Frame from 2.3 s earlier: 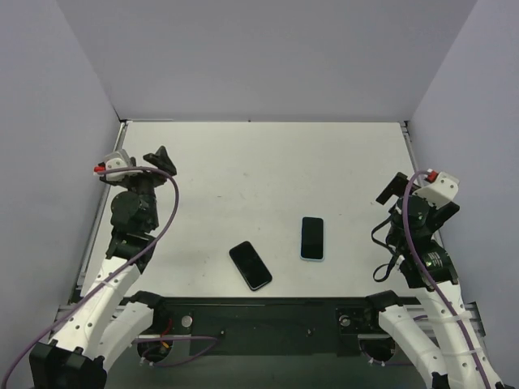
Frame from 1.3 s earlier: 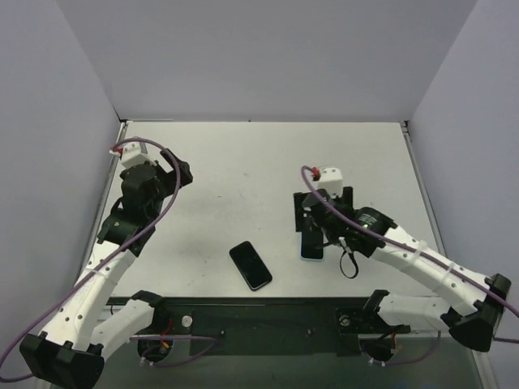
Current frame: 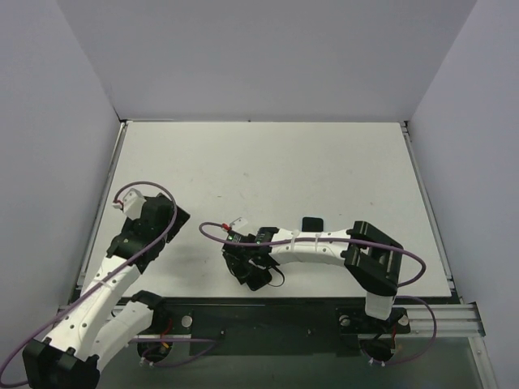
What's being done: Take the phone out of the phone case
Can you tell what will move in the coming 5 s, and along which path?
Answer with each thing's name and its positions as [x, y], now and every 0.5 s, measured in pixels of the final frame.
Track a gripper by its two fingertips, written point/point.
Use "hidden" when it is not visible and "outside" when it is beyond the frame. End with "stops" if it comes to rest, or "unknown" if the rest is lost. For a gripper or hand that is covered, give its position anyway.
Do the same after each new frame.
black phone: [251, 265] [252, 261] [254, 255] [255, 250] [257, 228] [259, 205] [259, 201] [252, 192] [254, 182] [257, 183] [258, 187]
black phone case: [251, 265] [252, 261] [254, 255] [255, 250] [257, 228] [259, 205] [259, 201] [252, 192] [254, 182] [257, 183] [258, 187]
robot's left gripper: [165, 233]/[183, 213] [161, 234]/[181, 215] [157, 237]/[175, 217] [168, 223]/[189, 209] [206, 210]/[223, 201] [240, 187]/[254, 180] [256, 190]/[264, 186] [257, 185]/[258, 184] [251, 160]/[252, 160] [260, 170]/[261, 170] [261, 170]/[261, 171]
robot's right gripper: [245, 277]/[270, 260] [239, 280]/[263, 264] [243, 276]/[262, 265] [253, 259]/[272, 249] [255, 230]/[276, 223] [253, 212]/[274, 205] [253, 207]/[275, 201] [250, 205]/[279, 196] [275, 211]/[299, 203] [271, 216]/[283, 211] [270, 222]/[271, 221]

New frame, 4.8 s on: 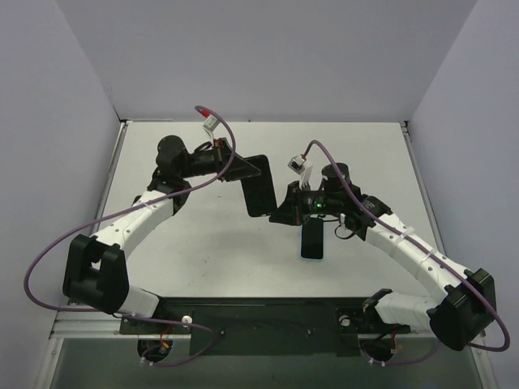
black phone: [259, 186] [259, 195] [258, 203] [253, 186] [251, 188] [251, 191] [249, 191] [247, 194] [247, 202] [249, 203] [252, 200]
black phone case: [259, 186] [259, 195] [258, 203] [253, 186] [251, 188] [251, 191] [249, 191] [247, 194] [247, 202] [249, 203] [252, 200]
robot's left gripper: [261, 170]/[261, 171] [265, 175]/[265, 175] [262, 176]/[262, 177] [254, 168]/[254, 168] [254, 171]/[254, 171] [255, 174]/[254, 174] [254, 172]/[254, 173] [252, 176]/[251, 177] [256, 186]/[255, 187] [255, 191]/[253, 192] [259, 186]/[258, 189]
robot's right gripper: [269, 219]/[271, 218] [271, 230]/[271, 228] [274, 230]/[286, 218] [265, 212]/[272, 204] [263, 214]/[264, 210] [264, 222]/[264, 220] [262, 221]/[262, 218] [258, 226]/[258, 222] [260, 234]/[258, 229] [260, 239]/[258, 234] [263, 226]/[262, 220]

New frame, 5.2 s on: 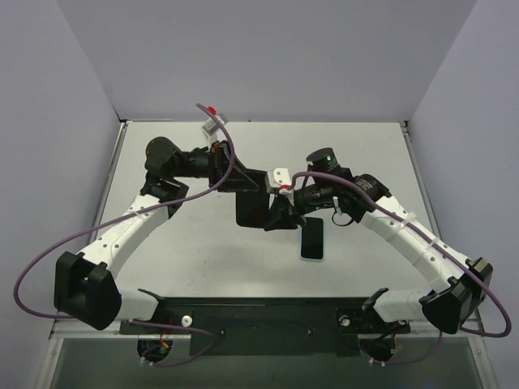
black phone: [253, 199] [248, 205] [255, 206] [250, 177] [250, 171] [254, 169] [254, 167] [256, 168] [257, 168] [259, 170] [253, 161]
black phone case: [253, 199] [248, 205] [255, 206] [250, 177] [250, 171] [254, 169] [254, 167] [256, 168] [257, 168] [259, 170] [253, 161]
robot's left gripper: [260, 184]/[259, 186] [261, 189]/[258, 190] [266, 181]/[264, 181] [250, 151]/[250, 149] [237, 157]/[236, 154] [246, 152]/[245, 150] [244, 149]/[242, 148] [246, 151]/[245, 149] [246, 151]/[245, 149] [248, 153]/[247, 151] [241, 149]/[240, 147]
robot's right gripper: [265, 227]/[264, 221] [259, 236]/[257, 230] [267, 196]/[269, 193] [276, 190]/[290, 188] [264, 208]/[278, 206] [265, 205]/[278, 202] [260, 197]/[267, 195] [257, 198]/[261, 197] [258, 198]/[260, 196] [261, 199]/[263, 197] [263, 187]/[265, 186]

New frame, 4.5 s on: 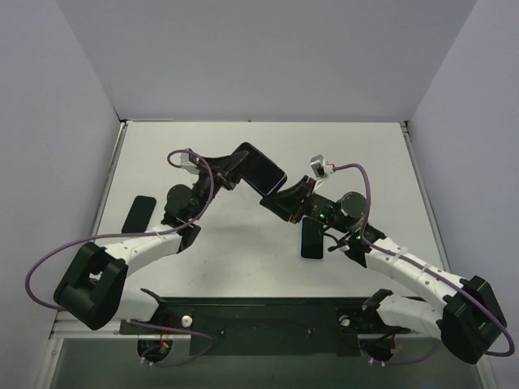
black phone: [259, 170] [252, 161] [236, 163] [238, 170] [239, 173] [244, 176] [250, 177] [260, 166] [259, 164] stops
black phone case: [259, 170] [252, 161] [236, 163] [238, 170] [239, 173] [244, 176] [250, 177] [260, 166] [259, 164] [259, 162] [254, 164]
robot's left gripper: [249, 153]/[247, 151] [241, 149]/[240, 147] [228, 143]/[227, 142] [232, 153]/[232, 152] [233, 152]/[233, 151] [244, 158]/[244, 157] [251, 158]/[251, 156] [252, 176]/[253, 174] [252, 176]/[252, 175] [249, 177]/[249, 178] [252, 180]/[254, 180]
robot's right gripper: [262, 199]/[263, 197] [263, 187]/[266, 185] [294, 203]/[308, 207] [262, 190]/[267, 192] [260, 188]/[266, 191] [255, 192]/[260, 194] [250, 188]/[251, 189] [260, 176]/[260, 178] [260, 172]/[259, 174] stops

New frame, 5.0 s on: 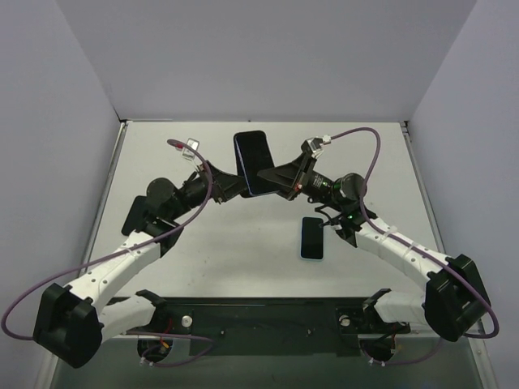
black phone: [256, 163] [269, 173] [303, 182] [330, 182] [340, 149] [349, 154] [350, 159] stops
black phone case: [253, 165] [238, 163] [223, 163] [221, 150] [211, 156] stops
robot's left gripper: [253, 180]/[254, 180] [241, 170]/[242, 169] [224, 194]/[227, 193] [220, 159]/[222, 159] [203, 169]/[212, 166] [179, 166]/[201, 159] [208, 162]/[232, 161] [208, 159]/[231, 158] [211, 161]/[234, 160] [216, 162]/[239, 161] [222, 163]/[242, 160]
robot's right gripper: [257, 173]/[256, 175] [263, 178]/[263, 180] [301, 200]/[303, 201] [327, 190]/[330, 191] [336, 155]/[339, 157] [346, 158]/[349, 161] [361, 162]/[372, 170] [322, 194]/[352, 201] [298, 226]/[327, 226] [301, 236]/[325, 237] [299, 233]/[321, 235]

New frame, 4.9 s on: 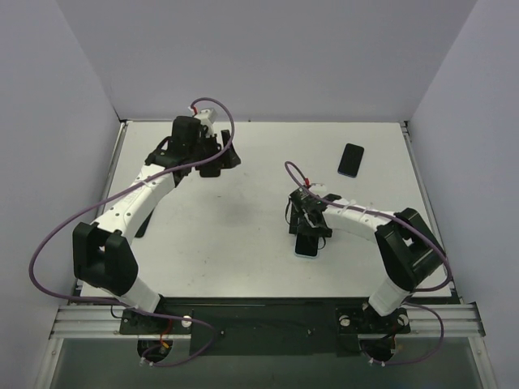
phone in light blue case: [308, 236] [310, 229] [303, 228] [296, 228] [287, 213] [274, 189] [281, 188] [278, 193] [276, 201] [281, 208] [285, 203]
robot's left gripper: [217, 163]/[239, 161] [258, 190]/[272, 183] [279, 207]/[290, 201] [288, 213]/[297, 209] [292, 210]/[293, 209] [271, 170]/[273, 170] [278, 170]/[278, 170] [278, 171]/[278, 171] [283, 178]/[282, 177] [288, 186]/[286, 186] [291, 182]/[289, 181]
robot's right gripper: [298, 233]/[321, 235] [299, 224]/[322, 225] [291, 219]/[313, 219] [283, 225]/[304, 223] [282, 225]/[305, 222] [291, 220]/[306, 219] [291, 213]/[296, 213] [288, 217]/[290, 216] [277, 235]/[277, 233] [283, 248]/[282, 244] [289, 242]/[287, 238]

